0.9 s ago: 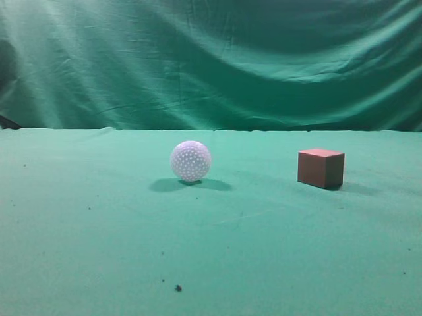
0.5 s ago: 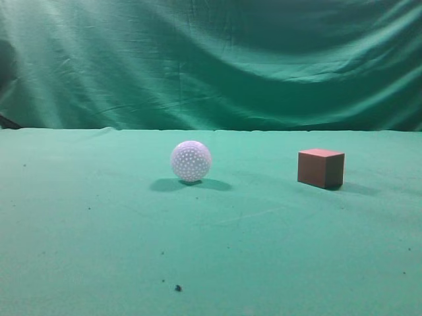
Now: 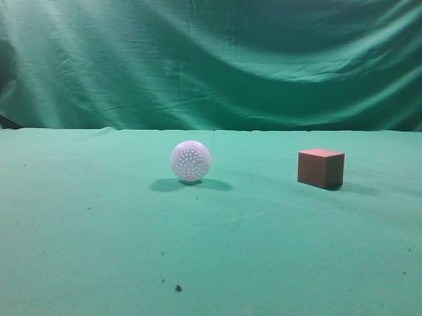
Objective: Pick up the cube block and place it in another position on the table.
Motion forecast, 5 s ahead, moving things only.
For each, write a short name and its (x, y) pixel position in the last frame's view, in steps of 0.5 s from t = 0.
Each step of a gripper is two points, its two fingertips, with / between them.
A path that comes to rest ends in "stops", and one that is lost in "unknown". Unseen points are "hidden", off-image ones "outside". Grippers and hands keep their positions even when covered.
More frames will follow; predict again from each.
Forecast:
red cube block: (321, 169) (321, 169) (321, 169) (321, 169) (321, 169) (321, 169) (321, 169) (317, 161) (331, 121) (341, 122) (340, 142)
black robot gripper: outside outside outside outside outside outside outside (311, 165)/(350, 155) (330, 126)/(357, 123) (337, 127)/(362, 124) (329, 137)/(366, 133)

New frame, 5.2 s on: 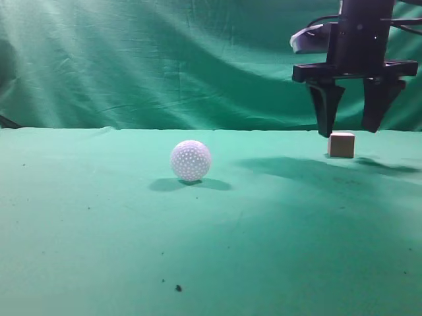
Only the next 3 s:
black robot gripper: (326, 136)/(369, 131) (328, 56)/(339, 59) outside outside outside outside outside

